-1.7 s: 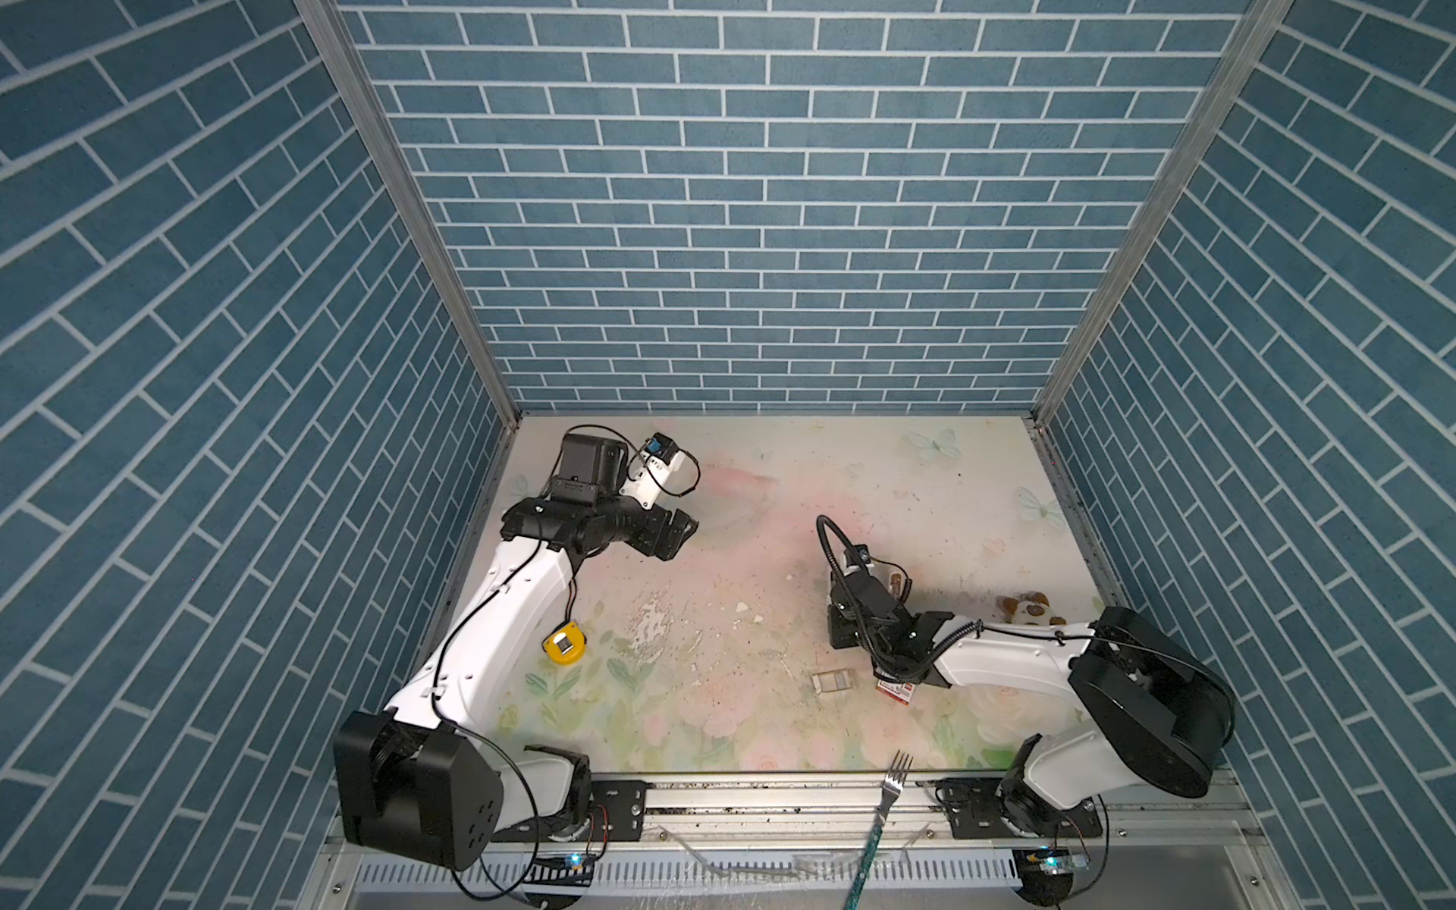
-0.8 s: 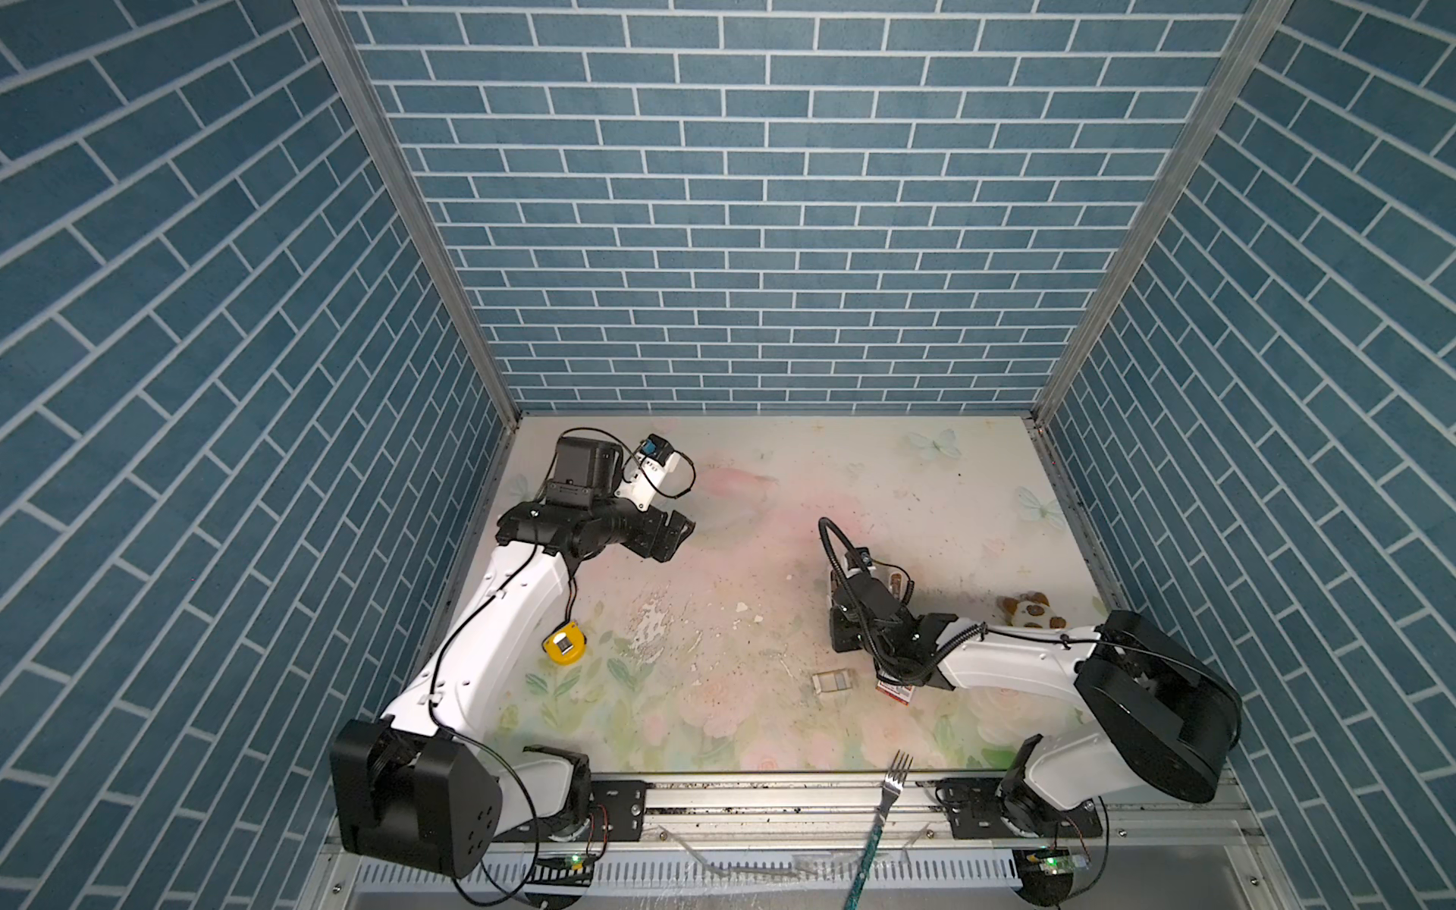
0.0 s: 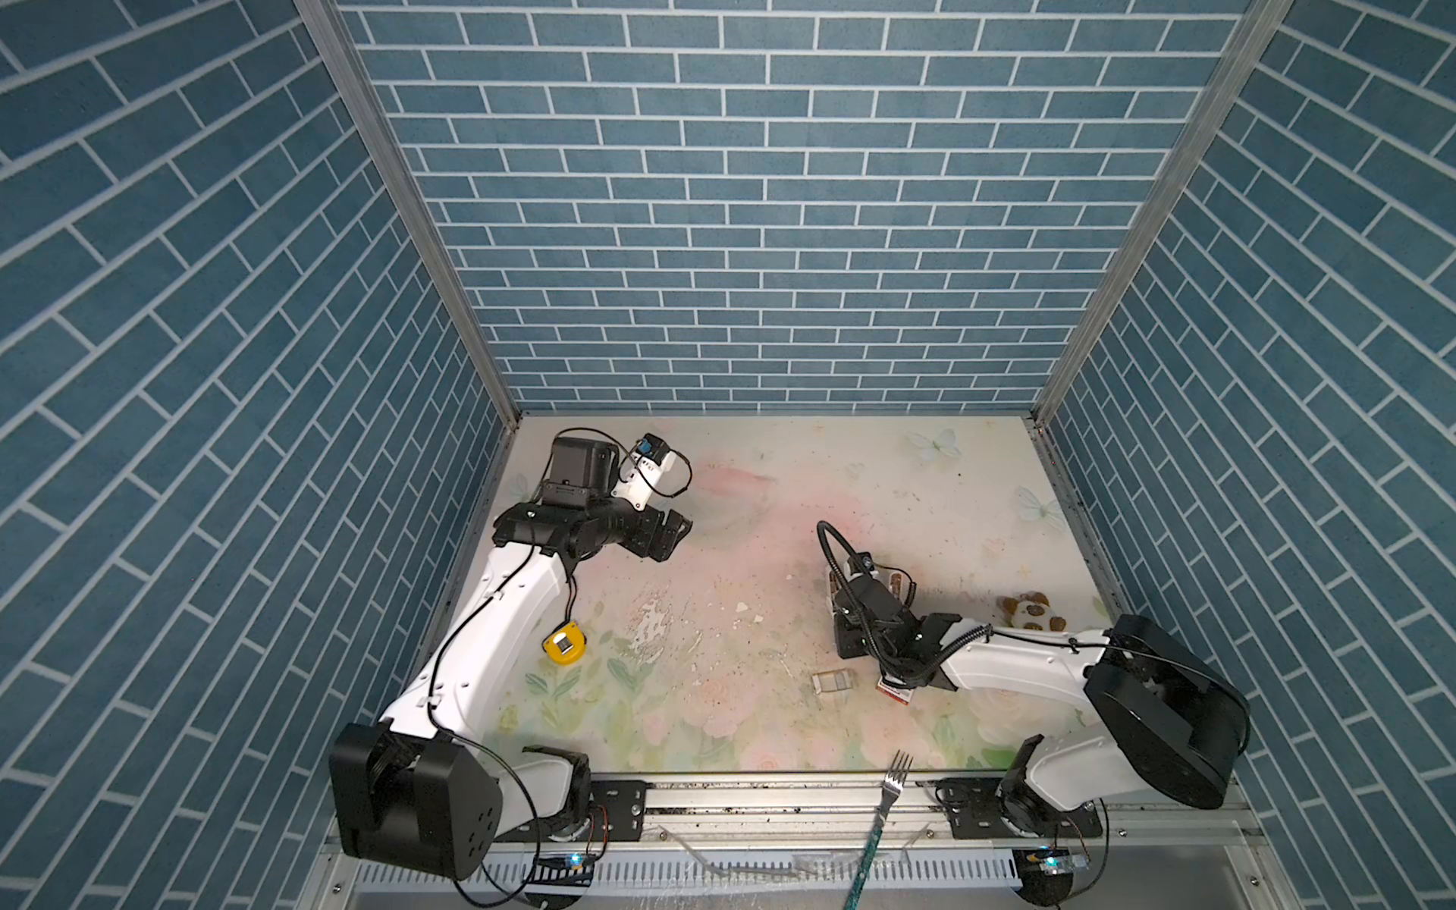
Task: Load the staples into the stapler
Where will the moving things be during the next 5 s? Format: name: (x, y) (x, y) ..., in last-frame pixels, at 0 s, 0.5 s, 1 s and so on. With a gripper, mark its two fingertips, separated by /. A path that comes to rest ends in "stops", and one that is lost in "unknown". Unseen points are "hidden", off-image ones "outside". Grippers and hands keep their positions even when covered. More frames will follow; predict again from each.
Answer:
robot's left gripper: (646, 503)/(689, 526) (644, 502)/(687, 526) (649, 505)/(692, 528) (691, 515)/(726, 549) stops
robot's right gripper: (837, 619)/(856, 617) (840, 602)/(857, 599) (847, 636)/(862, 633) (828, 675)/(846, 672) stops

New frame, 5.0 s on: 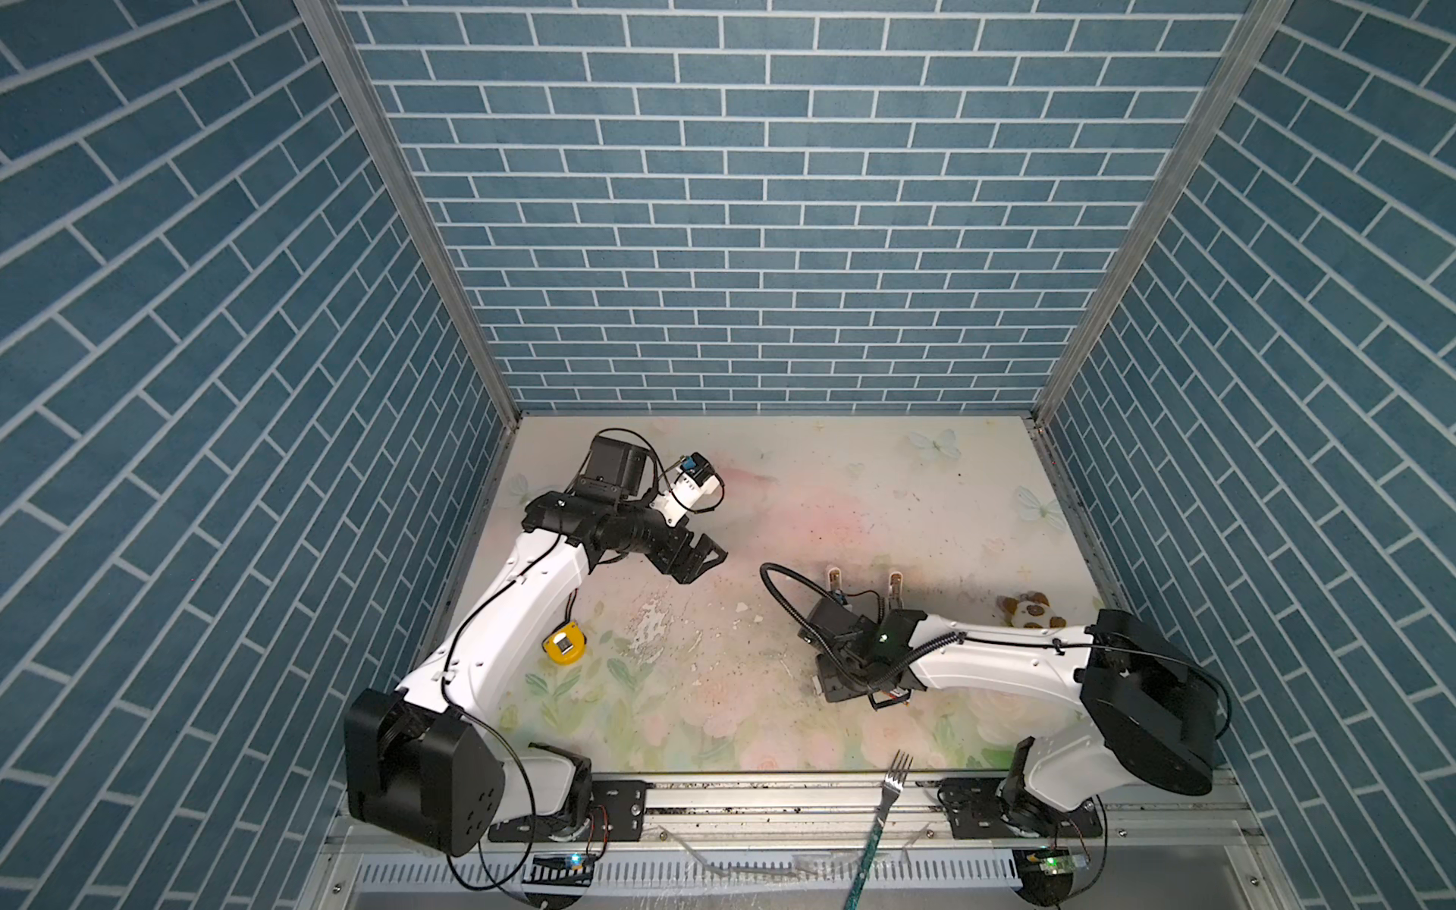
robot's right gripper: (832, 680)/(844, 677) (834, 680)/(843, 678) (832, 677)/(838, 675) (827, 662)/(833, 660) (823, 622)/(829, 621) (867, 604)/(873, 603) (891, 610)/(897, 610) stops

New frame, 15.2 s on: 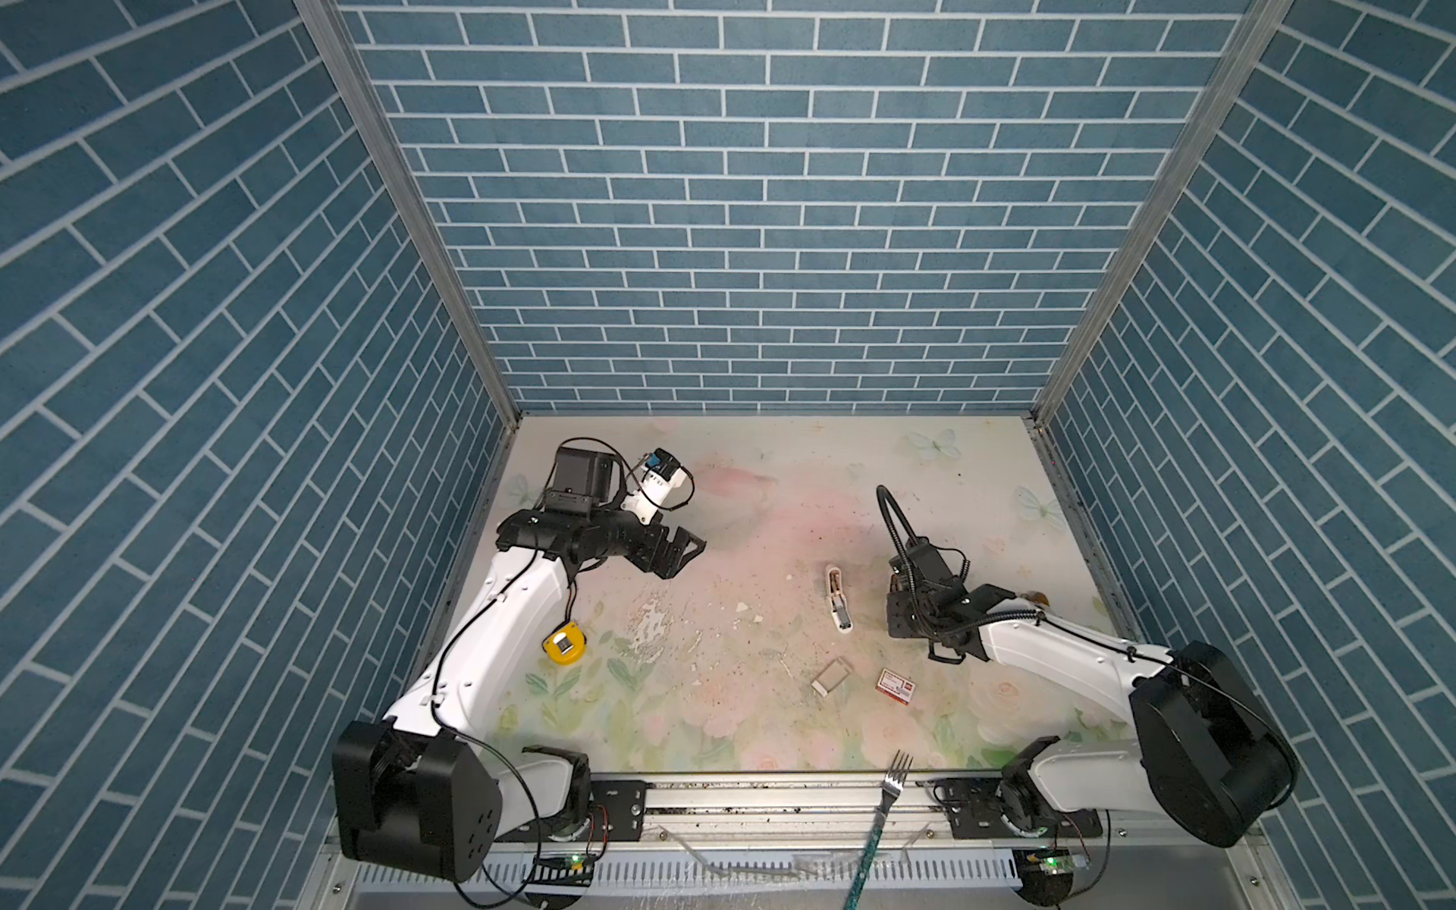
small pink stapler: (837, 598) (837, 598) (837, 598) (837, 598) (837, 598) (837, 598) (836, 597) (813, 597) (777, 598) (756, 600) (758, 603)
robot's left gripper: (662, 518)/(703, 546) (662, 518)/(703, 546) (661, 518)/(701, 546) (658, 517)/(699, 544) (658, 517)/(699, 545) (658, 517)/(699, 545) (658, 517)/(699, 545) (656, 517)/(697, 543) (638, 511)/(681, 532) (631, 507)/(675, 526) (629, 498)/(674, 518)
robot's right gripper: (897, 611)/(912, 611) (894, 609)/(910, 610) (898, 593)/(915, 594) (850, 601)/(869, 599) (824, 608)/(845, 604) (829, 613)/(850, 608) (828, 619)/(847, 613) (815, 612)/(828, 606) (770, 622)/(782, 613) (752, 633)/(768, 619) (765, 632)/(784, 615)

